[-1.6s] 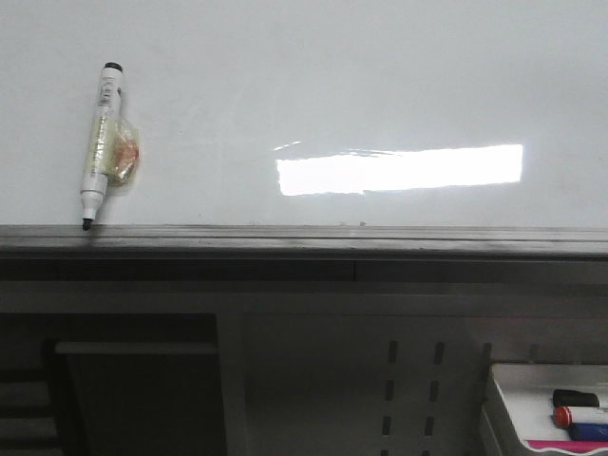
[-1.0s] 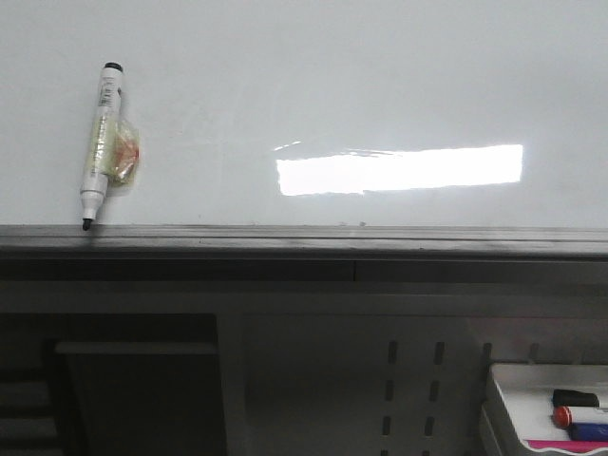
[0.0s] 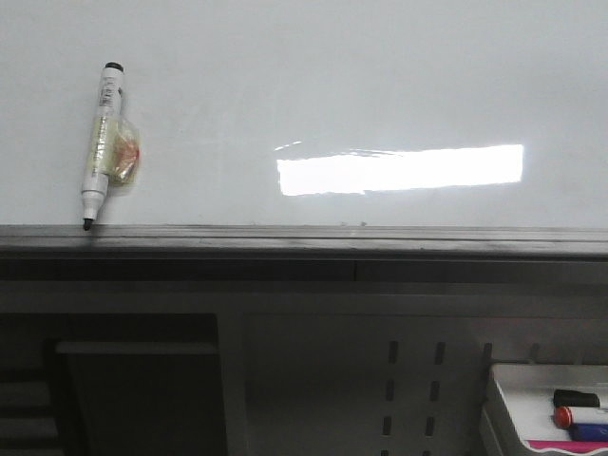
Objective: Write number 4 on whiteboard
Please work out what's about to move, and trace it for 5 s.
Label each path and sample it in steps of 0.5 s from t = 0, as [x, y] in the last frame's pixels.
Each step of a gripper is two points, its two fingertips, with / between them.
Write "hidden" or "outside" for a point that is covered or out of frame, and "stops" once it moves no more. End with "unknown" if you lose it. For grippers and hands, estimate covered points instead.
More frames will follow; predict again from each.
white marker with taped red magnet: [102, 145] [102, 145] [102, 145] [102, 145] [102, 145] [102, 145] [102, 145] [108, 140] [243, 119] [275, 68] [271, 73]
robot's left gripper: outside outside outside outside outside [23, 156]/[79, 161] [80, 194]/[133, 198] [108, 207]/[119, 208] [220, 184]/[226, 197] [228, 146]/[230, 167] [224, 152]/[225, 174]
robot's right gripper: outside outside outside outside outside outside outside outside outside outside/[510, 2] [351, 42]/[385, 46]

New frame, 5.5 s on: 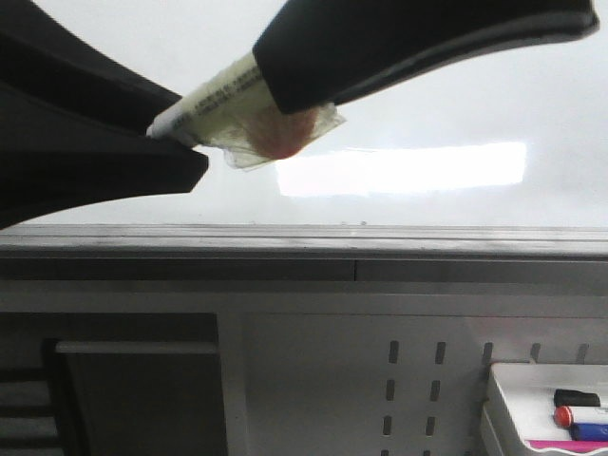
white marker with taped red magnet: [269, 74] [228, 47] [220, 16] [199, 100] [221, 77] [255, 27] [241, 105] [184, 121] [127, 97] [86, 80] [59, 75]
robot's left gripper: [220, 147]/[223, 176] [25, 91]/[63, 149] outside outside outside outside outside [58, 61]/[100, 118] [187, 160]/[197, 180] [176, 150]/[184, 158] [81, 167]/[93, 164]
robot's right gripper: [361, 44]/[376, 45] outside/[346, 3] outside [281, 76]/[294, 76] [370, 82]/[382, 82] outside/[344, 1] [325, 133]/[337, 131] [264, 39]/[279, 39] [257, 54]/[272, 53] [267, 45]/[323, 30] outside

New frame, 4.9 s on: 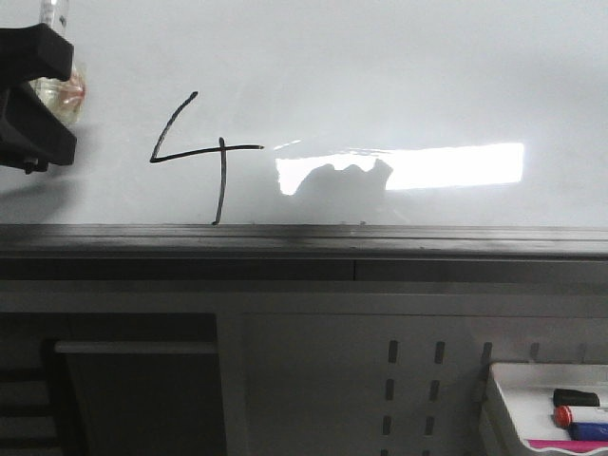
white marker with taped red magnet: [52, 65] [71, 93] [79, 102] [86, 110] stops
robot's left gripper: [74, 160]/[86, 157] [105, 175]/[117, 171] [78, 174]/[131, 157] outside outside outside outside outside outside stops

